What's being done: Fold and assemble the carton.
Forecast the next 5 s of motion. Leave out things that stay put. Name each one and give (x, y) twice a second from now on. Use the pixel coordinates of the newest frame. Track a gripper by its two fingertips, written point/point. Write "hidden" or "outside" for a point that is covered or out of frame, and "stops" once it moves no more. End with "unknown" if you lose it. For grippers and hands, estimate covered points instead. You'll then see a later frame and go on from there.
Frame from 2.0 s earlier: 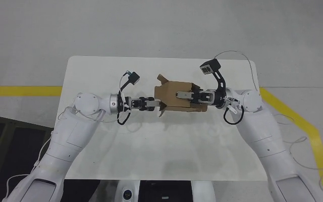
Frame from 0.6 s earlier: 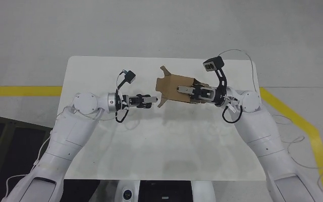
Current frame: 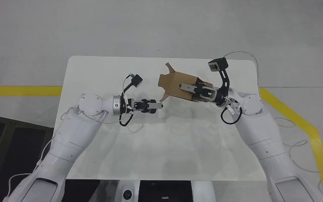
brown cardboard carton: (182, 86) (176, 93) (170, 95) (170, 97) (170, 98) (168, 99) (166, 100) (167, 99) (170, 97) stops
robot's left gripper: (156, 106)/(162, 106) (154, 102)/(157, 100) (155, 104)/(159, 101) (155, 105)/(159, 103) (145, 90)/(145, 84) (148, 96)/(147, 89) (151, 103)/(153, 97) (152, 103)/(154, 97) (148, 97)/(147, 90) (149, 97)/(155, 95) (143, 96)/(150, 93)
robot's right gripper: (180, 86)/(179, 86) (172, 93)/(172, 93) (166, 96)/(166, 96) (166, 96)/(166, 96) (166, 102)/(166, 102) (164, 99)/(164, 99) (162, 101)/(162, 101) (161, 102)/(161, 102) (169, 96)/(169, 96) stops

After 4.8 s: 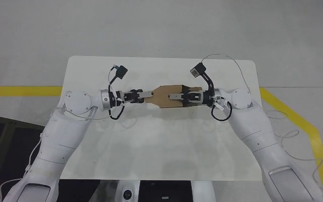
brown cardboard carton: (171, 96) (170, 97) (170, 98) (168, 99) (168, 100) (171, 100) (169, 102) (167, 103) (166, 105) (171, 109) (174, 112)
robot's left gripper: (144, 96)/(152, 94) (146, 100)/(151, 95) (151, 106)/(156, 101) (152, 105)/(155, 99) (156, 106)/(158, 99) (151, 100)/(152, 93) (147, 88)/(152, 93) (143, 83)/(151, 104) (148, 86)/(156, 113) (153, 89)/(159, 117) (154, 89)/(160, 116)
robot's right gripper: (168, 96)/(168, 96) (167, 97)/(167, 97) (165, 98)/(165, 98) (164, 99)/(163, 99) (162, 100)/(162, 100) (166, 99)/(166, 99) (162, 104)/(162, 104) (159, 104)/(159, 104) (159, 101)/(161, 106) (169, 100)/(170, 105) (170, 109)/(171, 111)

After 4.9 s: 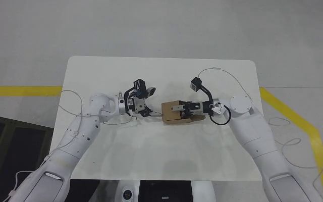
brown cardboard carton: (176, 113) (170, 110) (164, 108) (159, 106) stops
robot's left gripper: (155, 89)/(161, 117) (146, 85)/(154, 111) (147, 91)/(154, 119) (147, 90)/(154, 117) (147, 92)/(154, 118) (149, 91)/(155, 118) (152, 93)/(157, 120) stops
robot's right gripper: (172, 108)/(172, 111) (162, 103)/(162, 105) (157, 101)/(160, 105) (165, 99)/(169, 107) (172, 107)/(175, 109) (174, 113)/(174, 113) (173, 116)/(173, 116) (167, 111)/(168, 111) (175, 111)/(175, 111) (171, 124)/(171, 124) (166, 115)/(166, 115)

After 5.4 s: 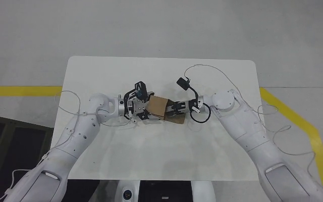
robot's left gripper: (153, 94)/(159, 120) (153, 95)/(159, 121) (153, 94)/(159, 119) (153, 94)/(159, 120) (153, 94)/(159, 119) (150, 92)/(157, 117) (146, 88)/(153, 113) (145, 88)/(152, 114) (145, 89)/(152, 117) (145, 90)/(153, 117) (148, 89)/(155, 117)
robot's right gripper: (164, 110)/(164, 110) (161, 109)/(161, 109) (174, 107)/(174, 107) (174, 102)/(174, 102) (169, 108)/(169, 108) (173, 113)/(173, 113) (166, 127)/(166, 127) (166, 113)/(166, 113) (166, 110)/(166, 110) (170, 106)/(170, 107) (170, 101)/(170, 101)

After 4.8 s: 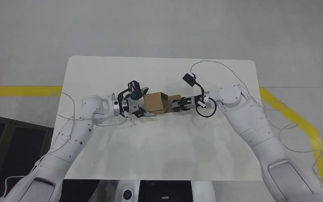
robot's right gripper: (171, 106)/(171, 106) (167, 101)/(167, 101) (161, 104)/(161, 104) (158, 105)/(158, 105) (156, 107)/(156, 107) (168, 99)/(168, 99) (176, 100)/(180, 102) (180, 104)/(185, 106) (175, 106)/(180, 108) (171, 108)/(175, 110) (166, 105)/(171, 107)

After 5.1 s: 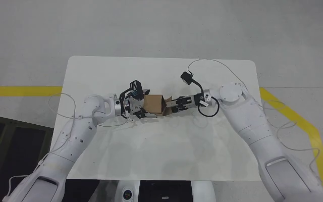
robot's left gripper: (149, 91)/(156, 118) (149, 92)/(156, 118) (149, 92)/(156, 118) (149, 92)/(156, 118) (148, 92)/(156, 118) (149, 92)/(156, 118) (149, 92)/(156, 118) (149, 92)/(157, 118) (150, 92)/(157, 118) (150, 93)/(157, 119) (143, 84)/(150, 110)
robot's right gripper: (166, 105)/(170, 107) (165, 103)/(168, 105) (166, 104)/(168, 106) (163, 106)/(165, 107) (164, 105)/(167, 106) (162, 106)/(164, 107) (161, 106)/(163, 106) (169, 103)/(169, 103) (163, 107)/(163, 108) (164, 104)/(164, 104) (170, 99)/(174, 100)

